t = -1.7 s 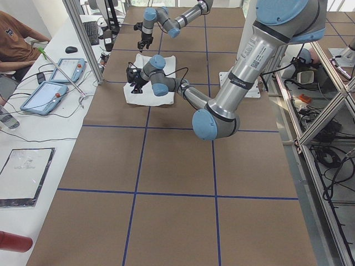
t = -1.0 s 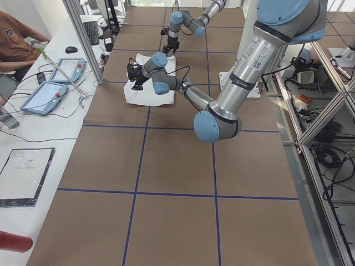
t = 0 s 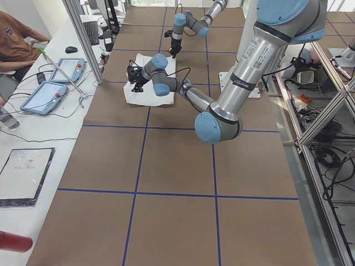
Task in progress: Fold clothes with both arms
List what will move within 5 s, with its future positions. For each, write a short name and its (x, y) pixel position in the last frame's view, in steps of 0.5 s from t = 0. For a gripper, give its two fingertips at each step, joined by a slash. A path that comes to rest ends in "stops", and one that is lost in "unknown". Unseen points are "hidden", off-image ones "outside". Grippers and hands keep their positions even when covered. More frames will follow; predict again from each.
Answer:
white cloth garment: (151, 80) (166, 76) (178, 74) (188, 73) (198, 73) (197, 73) (196, 74) (194, 74) (186, 78) (177, 81) (167, 85)
robot's left gripper: (132, 91)/(132, 84) (135, 86)/(134, 79) (148, 85)/(147, 72) (164, 84)/(162, 71) (183, 86)/(179, 75) (191, 95)/(186, 85) (191, 97)/(188, 91) (182, 96)/(182, 96) (152, 98)/(152, 97) (129, 93)/(129, 92) (132, 92)/(131, 85)
robot's right gripper: (174, 59)/(174, 58) (188, 56)/(188, 56) (220, 56)/(220, 56) (235, 58)/(237, 55) (215, 56)/(222, 50) (183, 51)/(191, 47) (174, 48)/(182, 44) (174, 49)/(181, 45) (173, 50)/(180, 46) (173, 50)/(180, 47) (181, 58)/(187, 54)

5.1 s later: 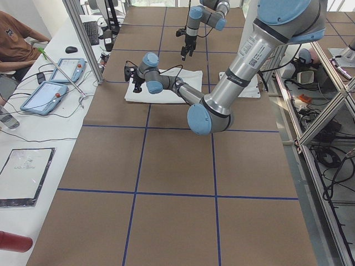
robot's left gripper: (134, 92)/(134, 83) (141, 89)/(141, 80) (144, 90)/(143, 81) stops
robot's right gripper: (184, 61)/(190, 57) (190, 68)/(192, 62) (193, 73)/(190, 65) (195, 75)/(192, 67) (195, 71)/(191, 63) (195, 66)/(192, 57) (194, 71)/(197, 65) (192, 71)/(200, 68) (193, 72)/(200, 70) stops

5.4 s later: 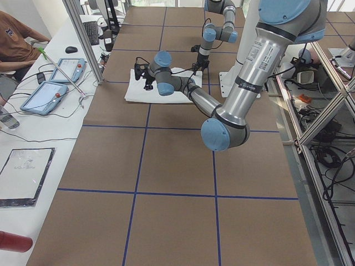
white cloth garment: (165, 85) (165, 85) (166, 84) (167, 84) (168, 84) (168, 84) (168, 84) (170, 83) stops
robot's left gripper: (145, 88)/(144, 79) (145, 88)/(144, 79) (147, 89)/(145, 80) (164, 85)/(162, 76) (192, 89)/(188, 81) (207, 96)/(202, 90) (209, 97)/(205, 92) (207, 95)/(207, 94) (209, 90)/(209, 90) (215, 78)/(214, 77) (199, 72)/(199, 72)
robot's right gripper: (195, 75)/(201, 73) (197, 75)/(198, 75) (197, 72)/(198, 72) (198, 68)/(199, 68) (199, 68)/(199, 68) (199, 68)/(199, 67) (199, 68)/(200, 67) (199, 68)/(200, 67) (203, 68)/(203, 68) (209, 61)/(209, 61) (195, 55)/(196, 55)

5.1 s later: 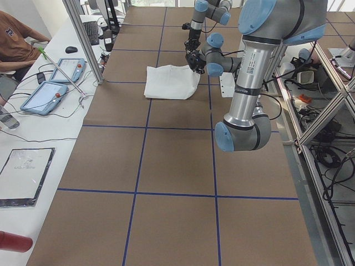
white cloth garment: (171, 83) (167, 83) (165, 83) (163, 83) stops
robot's left gripper: (193, 71)/(193, 71) (174, 74)/(174, 73) (158, 81)/(158, 81) (144, 88)/(143, 85) (139, 91)/(138, 83) (142, 98)/(144, 89) (140, 119)/(147, 110) (132, 146)/(144, 132) (141, 165)/(150, 148) (147, 171)/(154, 151) (145, 166)/(153, 147)
robot's right gripper: (190, 56)/(190, 56) (170, 58)/(171, 58) (159, 64)/(160, 64) (148, 64)/(152, 63) (140, 54)/(148, 50) (149, 40)/(154, 36) (160, 20)/(162, 16) (167, 5)/(167, 1) (172, 2)/outside stops

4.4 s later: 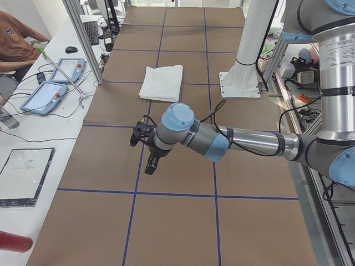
robot's left gripper: (147, 170)/(154, 151) (145, 167)/(153, 148) (147, 165)/(155, 146) (150, 161)/(158, 144) (148, 154)/(157, 138) (149, 152)/(159, 136) (150, 154)/(159, 139) (149, 153)/(158, 137) (149, 152)/(159, 136) (153, 151)/(162, 136) (154, 151)/(164, 135)
robot's right gripper: (173, 2)/outside (173, 3)/outside (173, 3)/outside (173, 4)/outside (174, 4)/outside (177, 5)/(177, 1) (179, 8)/(178, 4) stops

